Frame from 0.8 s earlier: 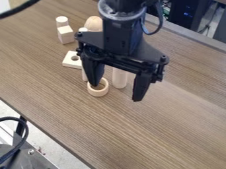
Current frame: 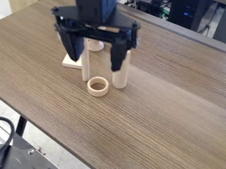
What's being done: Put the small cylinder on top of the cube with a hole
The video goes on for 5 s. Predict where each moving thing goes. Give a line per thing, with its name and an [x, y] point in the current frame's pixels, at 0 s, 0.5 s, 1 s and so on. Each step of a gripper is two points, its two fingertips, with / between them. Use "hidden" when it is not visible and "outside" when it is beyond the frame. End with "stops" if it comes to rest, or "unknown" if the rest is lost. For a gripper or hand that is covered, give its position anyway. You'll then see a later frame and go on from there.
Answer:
thin wooden cylinder: [85, 54] [85, 54] [85, 54] [85, 54] [85, 54] [84, 53] [83, 52] [80, 41] [76, 30] [73, 29] [70, 30]
black robot gripper: [76, 61]/[115, 71] [73, 42]/[110, 49] [67, 35]/[103, 42] [61, 31]/[95, 38] [61, 32]/[90, 38] [71, 39]/[89, 43] [75, 42]/[88, 45] [72, 31]/[84, 33] [67, 19]/[80, 21] [65, 19]/[77, 20] [62, 20]/[74, 21]

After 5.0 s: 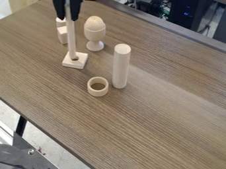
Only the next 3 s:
thin wooden cylinder: [70, 30] [70, 31] [70, 32] [70, 32] [70, 32] [71, 32] [77, 36]
black robot gripper: [62, 20]/[74, 21] [62, 21]/[74, 22] [63, 22]/[74, 24] [63, 22]/[74, 23] [63, 22]/[75, 23] [64, 23]/[76, 24] [70, 29]/[82, 30]

